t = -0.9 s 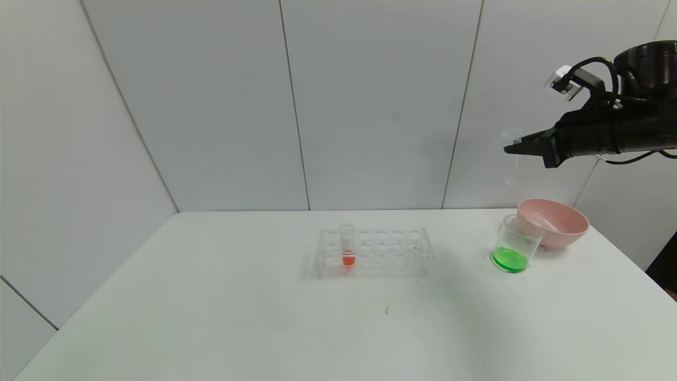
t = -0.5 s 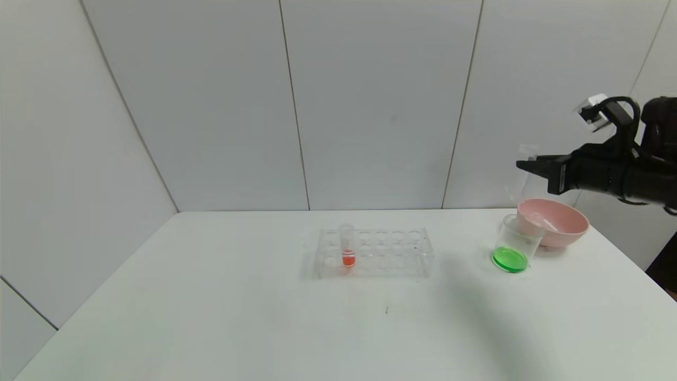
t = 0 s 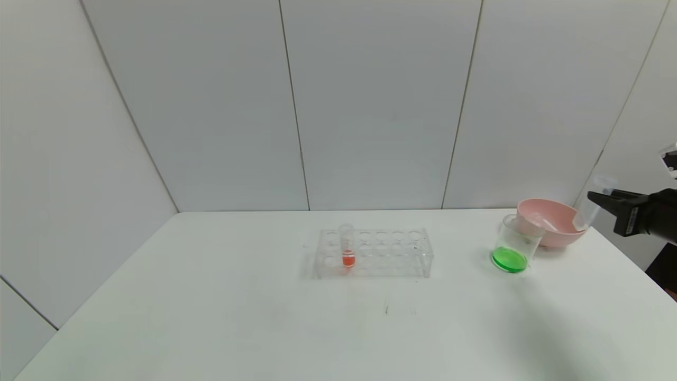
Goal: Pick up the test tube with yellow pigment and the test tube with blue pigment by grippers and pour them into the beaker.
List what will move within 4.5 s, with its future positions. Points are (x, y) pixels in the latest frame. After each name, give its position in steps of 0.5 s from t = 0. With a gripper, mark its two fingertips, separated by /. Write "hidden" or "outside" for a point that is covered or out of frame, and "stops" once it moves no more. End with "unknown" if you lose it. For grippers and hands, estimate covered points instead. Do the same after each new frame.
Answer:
empty clear test tube: (592, 203) (594, 199) (569, 192) (555, 209) (556, 221) (559, 226) stops
robot's right gripper: (586, 196)/(598, 194) (599, 196)/(610, 195) (569, 184)/(579, 183) (555, 190)/(572, 189) (535, 185)/(564, 183) (510, 171)/(546, 171) (568, 167)/(616, 169) outside/(552, 125) outside outside

